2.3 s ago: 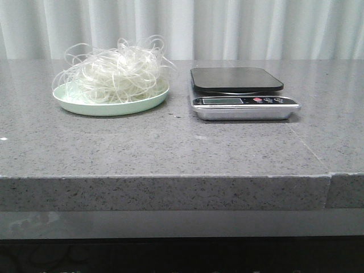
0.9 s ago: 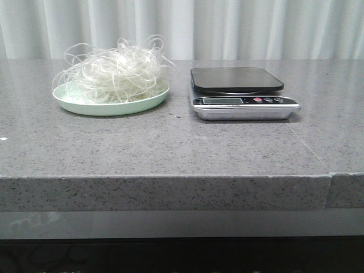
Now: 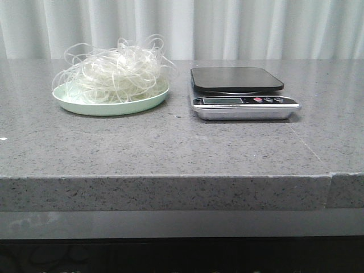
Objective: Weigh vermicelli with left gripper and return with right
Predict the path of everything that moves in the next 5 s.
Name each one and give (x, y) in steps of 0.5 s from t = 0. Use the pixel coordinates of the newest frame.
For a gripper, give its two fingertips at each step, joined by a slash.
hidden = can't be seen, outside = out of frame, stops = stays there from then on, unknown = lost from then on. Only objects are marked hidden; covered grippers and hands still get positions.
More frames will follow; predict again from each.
white vermicelli bundle: (116, 76) (116, 76) (116, 76) (116, 76) (116, 77) (117, 77) (125, 53) (153, 23) (211, 29) (241, 48) (242, 51)
left gripper: outside outside (15, 21)/(7, 14) (52, 40)/(42, 32) (116, 72)/(104, 63) (138, 80)/(131, 75) (136, 34)/(130, 31) outside (249, 7)/(241, 5) (253, 15)/(242, 11) outside

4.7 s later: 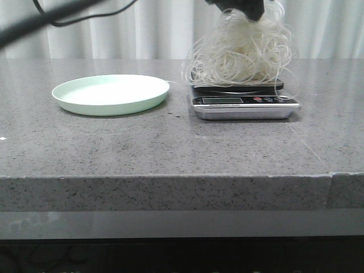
white vermicelli bundle: (241, 50) (243, 51) (246, 53) (246, 54) (246, 55) (246, 58) (245, 59) (235, 49) (143, 20) (106, 67) (107, 76)
right gripper: outside outside outside outside (319, 13)/(361, 11) (265, 34)/(301, 34) (255, 48)/(271, 49) (227, 17)/(242, 15) outside (104, 32)/(117, 31) (105, 55)/(127, 53)

